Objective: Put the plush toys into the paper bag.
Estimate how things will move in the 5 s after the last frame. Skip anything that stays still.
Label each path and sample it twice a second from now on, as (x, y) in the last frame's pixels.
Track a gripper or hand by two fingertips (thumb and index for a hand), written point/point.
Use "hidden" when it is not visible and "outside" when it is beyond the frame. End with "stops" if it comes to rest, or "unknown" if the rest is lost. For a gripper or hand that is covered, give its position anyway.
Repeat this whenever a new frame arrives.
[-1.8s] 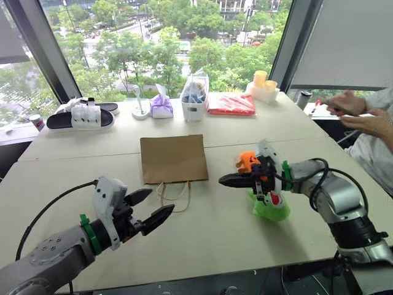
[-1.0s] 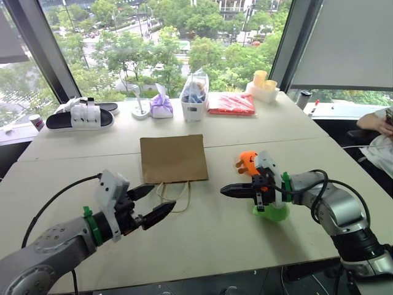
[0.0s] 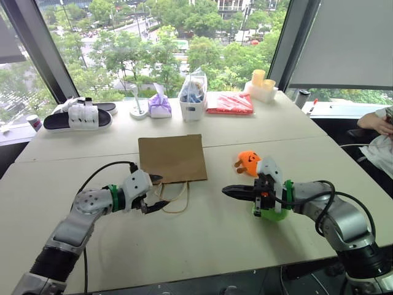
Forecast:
brown paper bag: (174, 159) (176, 162) (171, 159) (173, 162) (178, 168) (179, 168) (179, 168) (177, 168) (175, 165) (171, 171) (172, 171)
green plush toy: (270, 203) (270, 203) (270, 203) (270, 203) (270, 203) (272, 202) (274, 201) (200, 194) (174, 178) hidden hidden
left gripper: (163, 178)/(170, 202) (177, 164)/(180, 173) (173, 118)/(174, 120) (175, 124)/(177, 126) (184, 157)/(185, 159) (184, 154)/(185, 156) (185, 151)/(186, 153) (190, 141)/(191, 143) (190, 139)/(192, 141) (187, 132)/(188, 134) (185, 136)/(187, 138)
right gripper: (222, 191)/(223, 189) (194, 187)/(195, 184) (177, 182)/(179, 180) (189, 179)/(193, 175) (222, 184)/(230, 173) (243, 190)/(250, 181) (265, 197)/(271, 189) (191, 189)/(196, 184) (166, 176)/(171, 170) (166, 175)/(174, 168) (205, 169)/(216, 160)

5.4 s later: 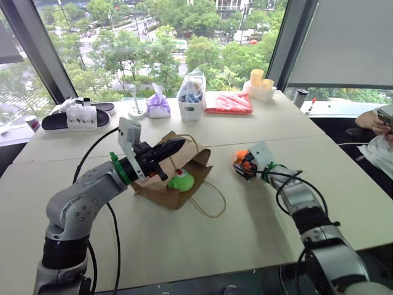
brown paper bag: (172, 171) (172, 171) (171, 171) (170, 171) (169, 171) (169, 172) (170, 170) (176, 166) (183, 161) stops
green plush toy: (181, 180) (181, 180) (180, 180) (180, 180) (180, 180) (179, 181) (180, 178) (181, 172) (181, 168) hidden hidden
orange plush toy: (247, 162) (232, 164) (205, 170) (189, 169) (187, 164) (185, 163) (186, 161) (189, 156) (192, 149) stops
left gripper: (184, 139)/(185, 141) (184, 138)/(186, 139) (185, 135)/(187, 137) (188, 138)/(189, 140) (188, 141)/(190, 143) (188, 142)/(190, 144) (189, 139)/(190, 141) (184, 134)/(185, 136) (171, 135)/(175, 137) (155, 147)/(168, 153) (152, 158)/(170, 168)
right gripper: (236, 163)/(249, 154) (222, 165)/(232, 157) (197, 170)/(204, 163) (179, 171)/(187, 163) (180, 167)/(194, 153) (200, 195)/(215, 177) (208, 186)/(215, 177) (213, 160)/(214, 158) (214, 140)/(218, 136) (216, 122)/(230, 114) (218, 138)/(228, 133)

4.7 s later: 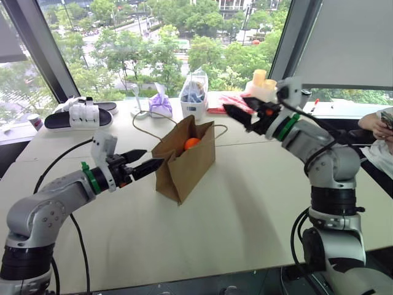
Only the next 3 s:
brown paper bag: (185, 160) (181, 160) (185, 162) (187, 161) (194, 161) (198, 166) (201, 171)
left gripper: (147, 151)/(165, 159) (155, 163)/(173, 175) (170, 165)/(188, 176) (174, 163)/(182, 168) (179, 162)/(183, 165) (179, 163)/(183, 167) (179, 164)/(182, 170)
right gripper: (223, 105)/(242, 97) (215, 160)/(219, 157) (191, 160)/(193, 158) (210, 156)/(212, 154) (236, 153)/(238, 152) (253, 154)/(254, 153) (270, 155)/(271, 154)
hand on the left: (381, 120)/(390, 130) (373, 117)/(383, 128) (376, 118)/(386, 130) (380, 119)/(389, 130) stops
hand on the right: (392, 123)/(386, 136) (386, 119)/(378, 134) (389, 121)/(383, 136) (391, 123)/(386, 137) stops

